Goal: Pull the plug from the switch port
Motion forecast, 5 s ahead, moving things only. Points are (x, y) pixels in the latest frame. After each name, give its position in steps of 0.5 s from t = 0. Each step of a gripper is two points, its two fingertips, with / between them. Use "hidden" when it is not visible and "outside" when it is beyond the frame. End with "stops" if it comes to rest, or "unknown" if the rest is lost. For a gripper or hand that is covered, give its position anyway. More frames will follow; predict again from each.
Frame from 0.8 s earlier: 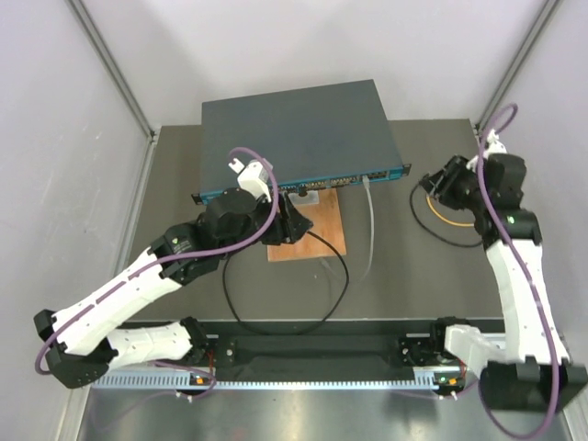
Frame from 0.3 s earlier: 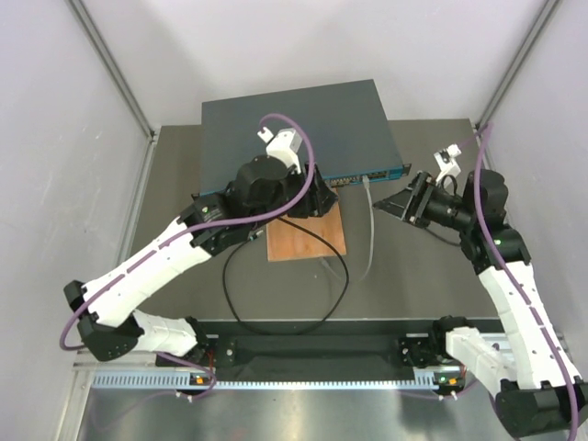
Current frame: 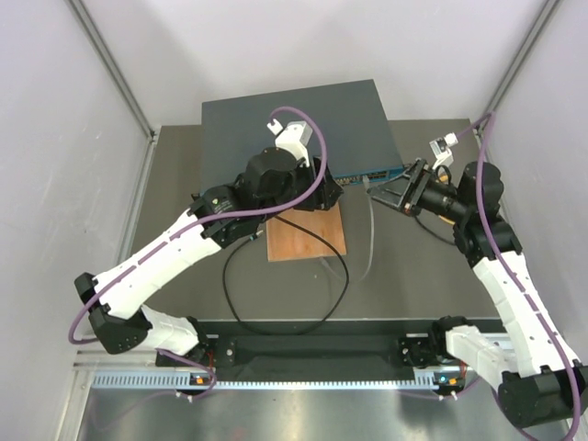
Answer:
grey network cable: (370, 260) (368, 260) (369, 260) (369, 260) (369, 260) (369, 260) (369, 260) (369, 260) (369, 260) (378, 252) (402, 253)
robot's left gripper: (321, 187)/(341, 189) (312, 176)/(332, 177) (314, 172)/(334, 173) (315, 176)/(335, 177) (313, 176)/(333, 177) (312, 175)/(331, 176) (310, 177)/(330, 178) (305, 178)/(325, 178) (307, 178)/(326, 178) (308, 179)/(327, 179) (305, 183)/(323, 183)
robot's right gripper: (367, 191)/(372, 195) (367, 181)/(369, 186) (368, 180)/(372, 185) (365, 179)/(368, 183) (364, 175)/(365, 179) (362, 178)/(364, 180) (362, 177)/(363, 180) (363, 179)/(363, 179) (362, 180)/(362, 180) (373, 185)/(373, 185) (392, 184)/(392, 184)

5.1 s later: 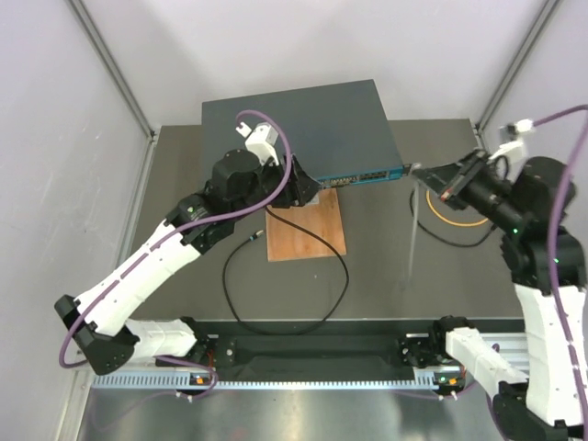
grey network cable: (411, 254) (463, 256) (450, 250) (440, 245) (435, 243) stops
robot's left gripper: (302, 185)/(320, 185) (297, 193)/(315, 195) (289, 193)/(306, 195) (280, 203)/(297, 205) (276, 210)/(294, 212) (284, 214)/(300, 215) (284, 231)/(299, 230) (259, 227)/(270, 219) (241, 250)/(247, 246) (260, 261)/(260, 254) (256, 248)/(248, 249)
robot's right gripper: (415, 171)/(415, 171) (480, 160)/(480, 160) (458, 162)/(459, 162) (433, 160)/(433, 161) (423, 163)/(424, 164) (416, 160)/(431, 168) (416, 183)/(444, 195) (402, 200)/(433, 210) (403, 226)/(434, 236) (385, 259)/(409, 271) (382, 246)/(398, 254)

